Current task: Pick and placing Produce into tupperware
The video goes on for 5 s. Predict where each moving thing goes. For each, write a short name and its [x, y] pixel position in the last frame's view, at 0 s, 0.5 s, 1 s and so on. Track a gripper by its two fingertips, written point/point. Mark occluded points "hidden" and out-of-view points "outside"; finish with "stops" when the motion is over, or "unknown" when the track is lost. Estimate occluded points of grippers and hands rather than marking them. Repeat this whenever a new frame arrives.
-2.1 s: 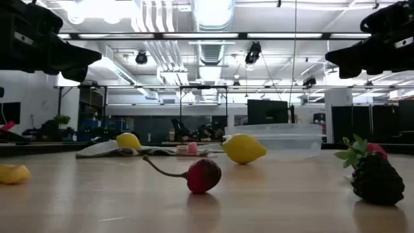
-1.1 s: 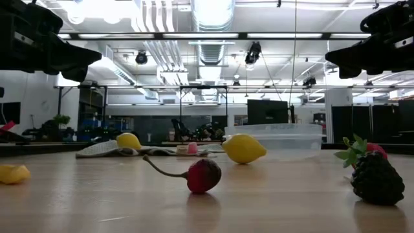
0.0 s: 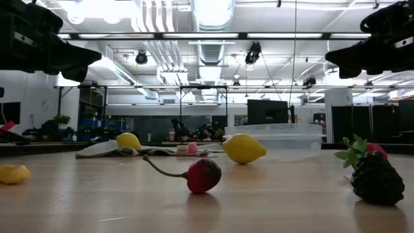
clear plastic container: [274, 142] [274, 142] [274, 142] [274, 142] [274, 142] [274, 142] [274, 142] [274, 142] [280, 134] [305, 142] [305, 142]
robot's left gripper: [99, 64]/[99, 64] [99, 64]/[99, 64] [99, 63]/[99, 63] [100, 60]/[100, 60] [110, 49]/[109, 49] [130, 39]/[129, 37] [147, 38]/[148, 38] [142, 28]/[143, 27] [139, 28]/[139, 26] stops
robot's right gripper: [325, 58]/[325, 58] [326, 57]/[325, 57] [325, 57]/[325, 58] [325, 57]/[325, 57] [320, 43]/[317, 46] [296, 42]/[297, 43] [283, 92]/[284, 85] [277, 117]/[278, 111] [278, 142]/[278, 133] [273, 130]/[274, 122] [268, 123]/[275, 121]

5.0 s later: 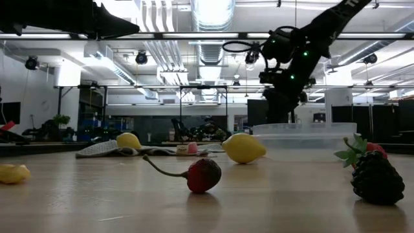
robot's right gripper: [268, 123]/[275, 121] [267, 120]/[274, 118] [263, 132]/[272, 130] [264, 138]/[274, 136] [266, 145]/[277, 143] [270, 152]/[280, 149] [265, 150]/[276, 148] [267, 151]/[277, 149] [270, 151]/[276, 149] [270, 151]/[276, 149] [251, 125]/[256, 124]

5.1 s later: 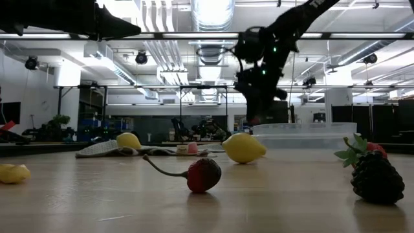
red strawberry: [255, 120] [252, 61] [259, 33] [268, 35] [276, 42] [285, 51] [291, 75] [296, 103] [301, 118] [307, 133] [310, 141]
robot's right gripper: [248, 119]/[253, 119] [242, 59]/[245, 61] [254, 23]/[253, 28] [259, 32]/[258, 37] [265, 37]/[264, 42] [283, 52]/[282, 57] [288, 77]/[287, 82] [295, 109]/[293, 111] [306, 134]/[304, 134] [307, 143]/[304, 143] [311, 146]/[308, 146]

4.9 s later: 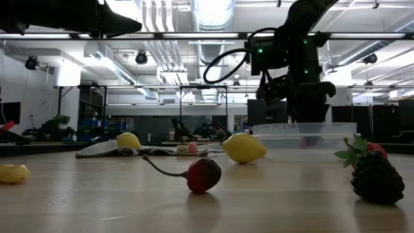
robot's left gripper: [141, 28]/[142, 26] [141, 28]/[142, 27] [141, 28]/[142, 26] [141, 28]/[142, 27] [141, 28]/[142, 26] [144, 28]/[144, 26] [149, 35]/[150, 34] [150, 34]/[151, 33] [149, 32]/[150, 31] [151, 37]/[152, 36] [151, 36]/[152, 35]
robot's right gripper: [311, 146]/[308, 146] [310, 145]/[307, 145] [296, 134]/[294, 136] [277, 58]/[274, 69] outside outside outside outside/[344, 15] [329, 33]/[331, 46] [328, 54]/[318, 65] [353, 101]/[328, 102]

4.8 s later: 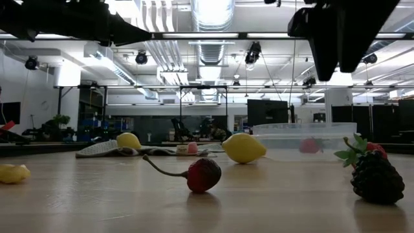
red strawberry: [365, 157] [365, 157] [365, 157] [365, 157] [365, 157] [367, 157] [372, 156] [377, 156] [381, 156] [376, 140] [326, 100]
robot's right gripper: [344, 77]/[324, 83] [354, 114]/[328, 112] [351, 117]/[325, 115] [364, 120]/[334, 117] [369, 141]/[337, 134] [366, 153]/[336, 142] [358, 150]/[341, 145] [352, 148]/[347, 147] [350, 148]/[349, 148] [347, 136]/[346, 136] [301, 86]/[301, 86]

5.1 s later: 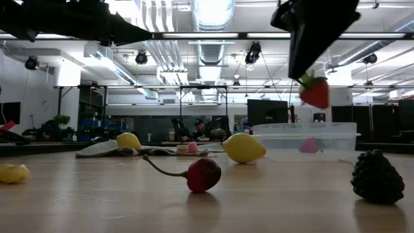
red strawberry: [314, 91] [284, 84] [278, 99] [296, 118] [293, 129] [294, 138] [290, 142] [286, 144] stops
robot's right gripper: [291, 79]/[291, 79] [268, 74]/[268, 74] [266, 93]/[265, 93] [283, 111]/[283, 111] [277, 123]/[277, 123] [281, 130]/[281, 130] [279, 130]/[279, 130] [280, 132]/[278, 130] [273, 115]/[272, 113] [264, 53]/[263, 54] outside

